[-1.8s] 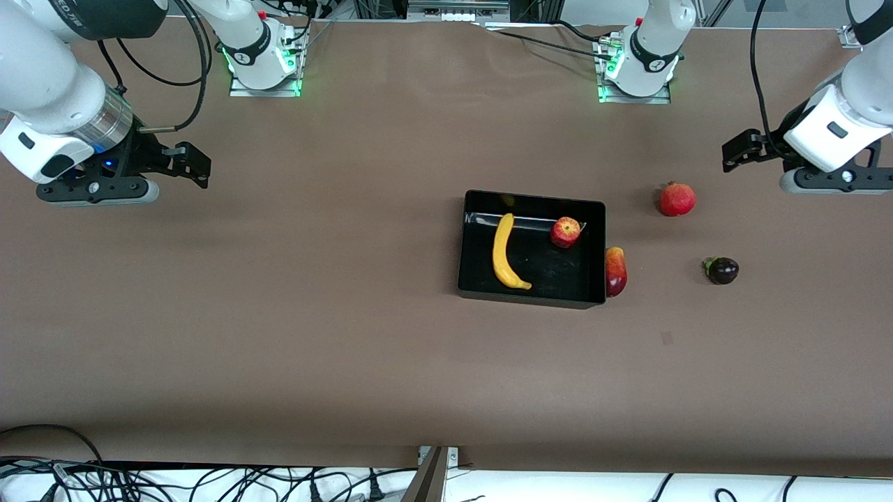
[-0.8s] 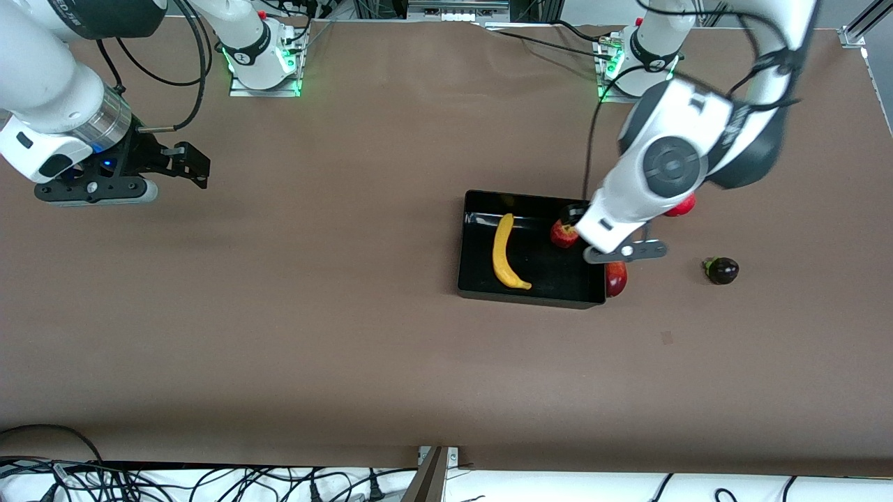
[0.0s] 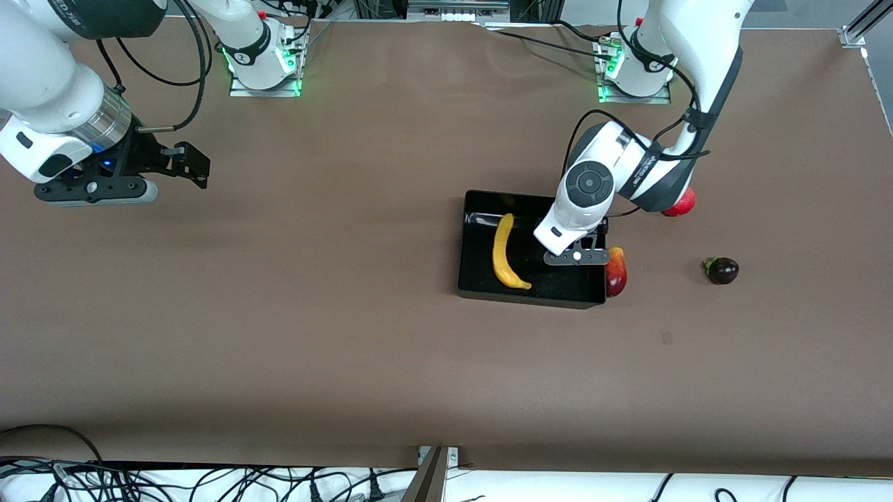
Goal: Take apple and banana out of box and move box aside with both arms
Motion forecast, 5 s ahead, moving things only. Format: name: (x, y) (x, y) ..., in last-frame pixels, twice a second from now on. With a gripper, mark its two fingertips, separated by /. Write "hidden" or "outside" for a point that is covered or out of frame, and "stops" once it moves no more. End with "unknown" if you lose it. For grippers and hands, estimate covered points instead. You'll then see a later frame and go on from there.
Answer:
robot's left gripper: (549, 235)/(587, 234) (544, 233)/(580, 233) (548, 235)/(574, 234) (601, 232)/(632, 228) (658, 231)/(687, 232) (632, 228)/(660, 230) (640, 237)/(681, 240) (545, 225)/(587, 235) (489, 241)/(526, 249) (494, 239)/(530, 245) (499, 238)/(528, 241)

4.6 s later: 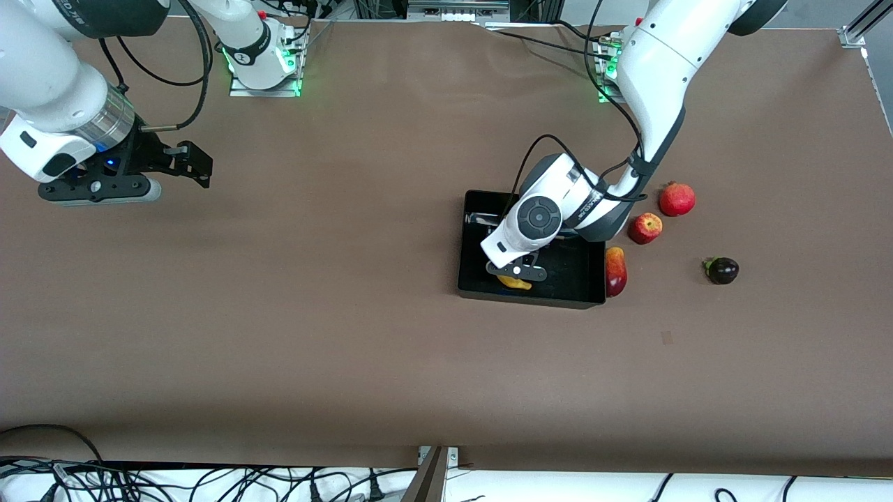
yellow banana: (505, 255) (513, 255) (550, 260) (622, 285) (671, 305) stops
black box: (532, 248) (532, 248) (532, 248) (532, 248) (532, 248) (532, 248) (532, 248) (471, 253) (405, 259) (353, 260) (331, 255)
robot's left gripper: (495, 238)/(530, 244) (501, 238)/(526, 241) (521, 247)/(535, 248) (616, 268)/(632, 268) (657, 289)/(670, 293) (663, 293)/(696, 304) (700, 241)/(749, 252) (753, 196)/(813, 197) (744, 188)/(799, 188) (735, 182)/(790, 183) (736, 181)/(791, 181)
robot's right gripper: (150, 186)/(205, 184) (150, 186)/(206, 183) (151, 186)/(206, 183) (157, 187)/(212, 183) (266, 208)/(313, 202) (411, 211)/(451, 219) (450, 225)/(476, 231) (451, 241)/(453, 241) (375, 261)/(377, 261) (246, 264)/(248, 264) (231, 247)/(233, 246)

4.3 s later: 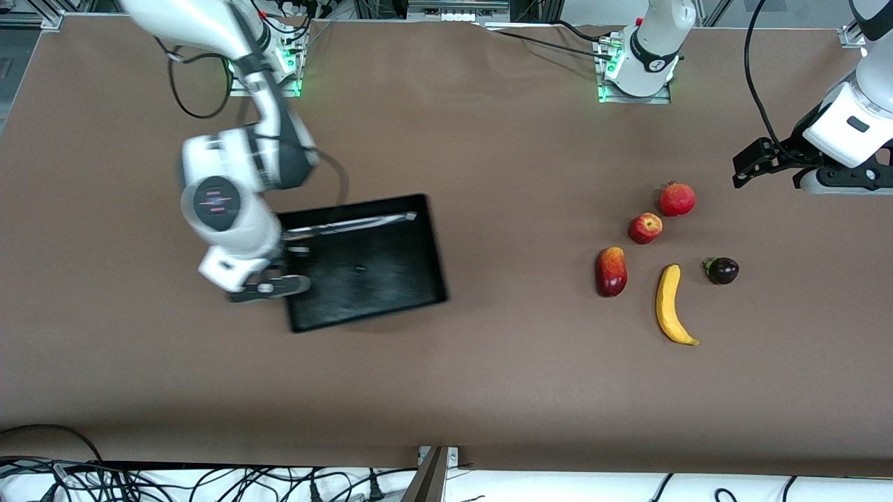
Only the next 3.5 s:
black box: (360, 262) (338, 257) (317, 251) (295, 246) stops
robot's right gripper: (276, 266)/(278, 266) (231, 252)/(232, 251) (232, 244)/(234, 244) (233, 244)/(234, 244) (228, 247)/(239, 247) (191, 247)/(234, 241) (147, 214)/(200, 205) (113, 171)/(165, 164)

